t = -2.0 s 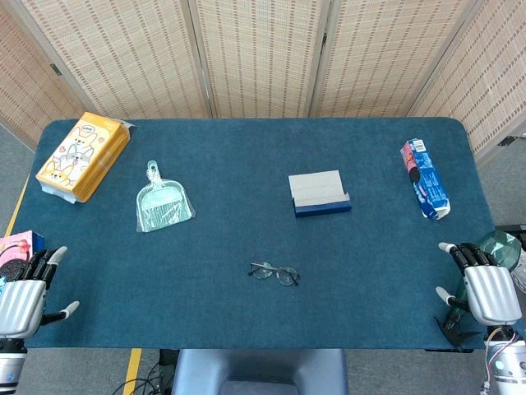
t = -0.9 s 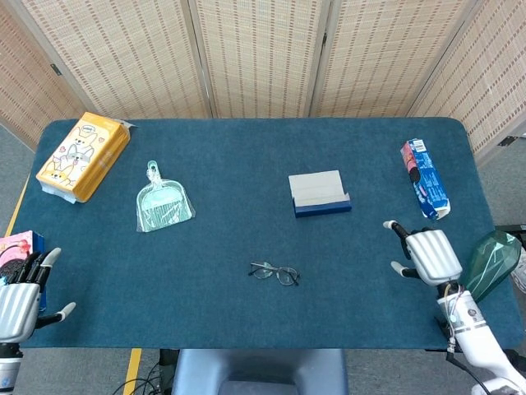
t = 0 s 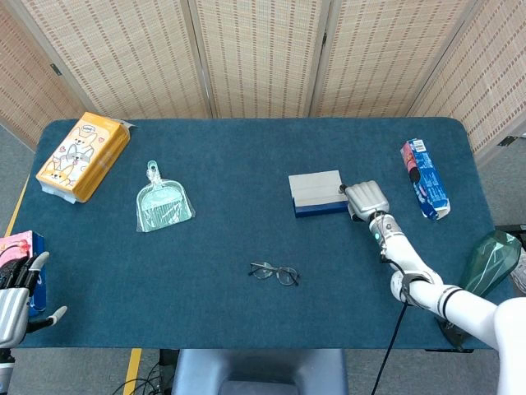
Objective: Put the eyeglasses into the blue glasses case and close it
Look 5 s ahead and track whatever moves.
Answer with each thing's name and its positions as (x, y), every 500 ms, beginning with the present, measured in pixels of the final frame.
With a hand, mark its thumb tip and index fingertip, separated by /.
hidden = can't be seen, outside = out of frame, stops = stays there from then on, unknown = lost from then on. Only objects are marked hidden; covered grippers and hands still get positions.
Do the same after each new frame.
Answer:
blue glasses case: (320, 193) (319, 194) (316, 219) (316, 219) (324, 218) (329, 217) (329, 217) (307, 227) (303, 227) (303, 228) (306, 244)
left robot hand: (66, 308)/(48, 253) (65, 309)/(48, 255) (67, 310)/(49, 255) (63, 313)/(45, 258) (60, 315)/(41, 260) (62, 312)/(44, 258) (67, 314)/(51, 258) (62, 318)/(44, 263) (53, 321)/(33, 267) stops
right robot hand: (351, 211)/(341, 190) (344, 218)/(334, 199) (333, 243)/(320, 225) (299, 241)/(284, 225) (302, 225)/(290, 207) (330, 224)/(314, 200) (340, 251)/(327, 235) (302, 251)/(287, 234) (293, 233)/(277, 212) (301, 216)/(284, 193) (315, 221)/(306, 207)

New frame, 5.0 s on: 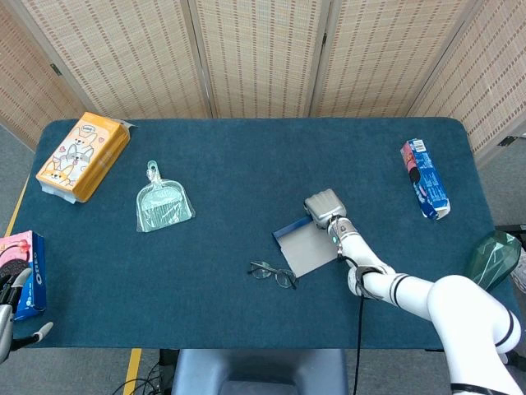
blue glasses case: (306, 244) (310, 247) (304, 244) (300, 230) stops
thin-framed eyeglasses: (273, 274) (272, 275) (272, 275) (272, 275) (272, 275) (272, 275) (272, 275) (273, 274) (279, 271) (301, 243) (299, 233)
right robot hand: (315, 221)/(306, 207) (316, 229)/(303, 208) (300, 228)/(288, 210) (296, 216)/(284, 196) (288, 239)/(265, 201) (279, 272)/(268, 250) (277, 277)/(270, 264) (277, 275)/(272, 267) (283, 271)/(277, 262) (307, 244)/(296, 225) (307, 236)/(296, 211)

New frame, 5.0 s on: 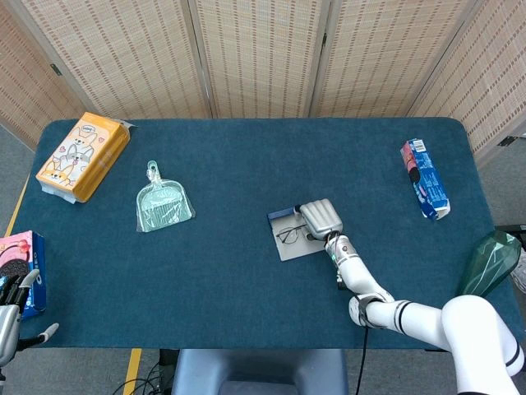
thin-framed eyeglasses: (299, 233) (298, 233) (297, 233) (297, 232) (295, 230) (292, 226) (288, 226) (287, 227) (286, 225) (294, 221) (297, 221)
left robot hand: (58, 324)/(38, 270) (58, 325)/(38, 271) (56, 326)/(37, 272) (55, 328)/(36, 273) (56, 328)/(37, 274) (53, 329)/(32, 275) (48, 331)/(27, 276) stops
right robot hand: (307, 236)/(296, 211) (310, 238)/(289, 192) (303, 235)/(285, 187) (300, 235)/(283, 189) (302, 231)/(286, 187) (298, 226)/(281, 181) (292, 229)/(273, 185) (285, 241)/(261, 197) (269, 245)/(246, 207) (279, 235)/(256, 197) (281, 238)/(256, 196)

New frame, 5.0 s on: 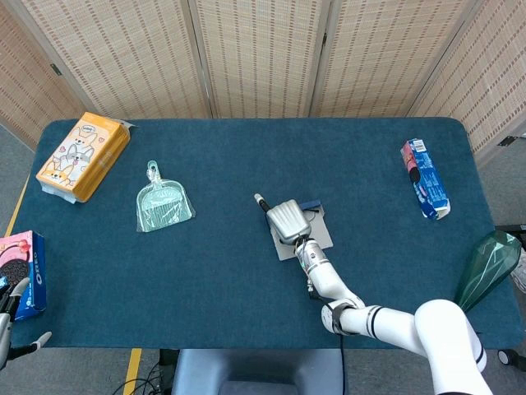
left robot hand: (50, 333)/(29, 279) (52, 332)/(30, 278) (48, 334)/(27, 280) (51, 334)/(31, 280) (50, 335)/(29, 280) (52, 332)/(31, 278) (59, 326)/(39, 271) (62, 326)/(44, 271) stops
right robot hand: (281, 238)/(256, 196) (293, 232)/(271, 186) (292, 231)/(271, 188) (296, 230)/(275, 187) (291, 224)/(273, 179) (297, 226)/(279, 182) (314, 243)/(301, 209) (324, 250)/(313, 221) (326, 252)/(314, 224) (324, 251)/(313, 222) (316, 244)/(306, 219)

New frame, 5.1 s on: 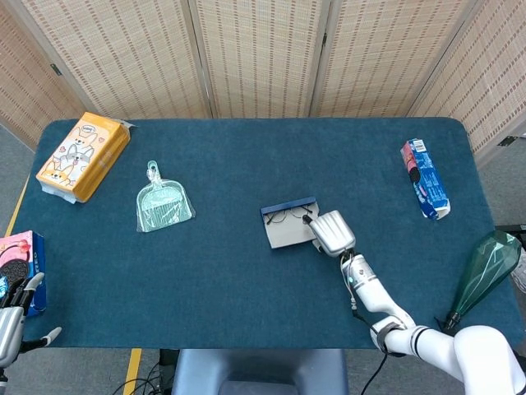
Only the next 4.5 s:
blue glasses case: (292, 222) (292, 221) (296, 235) (294, 243) (284, 241) (280, 240) stops
thin-framed eyeglasses: (288, 215) (289, 218) (293, 234) (298, 244) hidden hidden hidden hidden hidden hidden
left robot hand: (60, 328)/(43, 274) (61, 328)/(44, 273) (62, 326)/(45, 271) (66, 324)/(50, 268) (64, 326)/(47, 270) (62, 327)/(45, 272) (61, 328)/(43, 273) (62, 329)/(45, 273) (61, 328)/(44, 273) (67, 321)/(51, 267)
right robot hand: (314, 242)/(304, 218) (308, 237)/(300, 221) (313, 248)/(305, 232) (309, 245)/(300, 229) (295, 238)/(284, 220) (287, 236)/(275, 214) (288, 236)/(270, 206) (296, 246)/(277, 215) (294, 244)/(278, 214) (303, 240)/(284, 197)

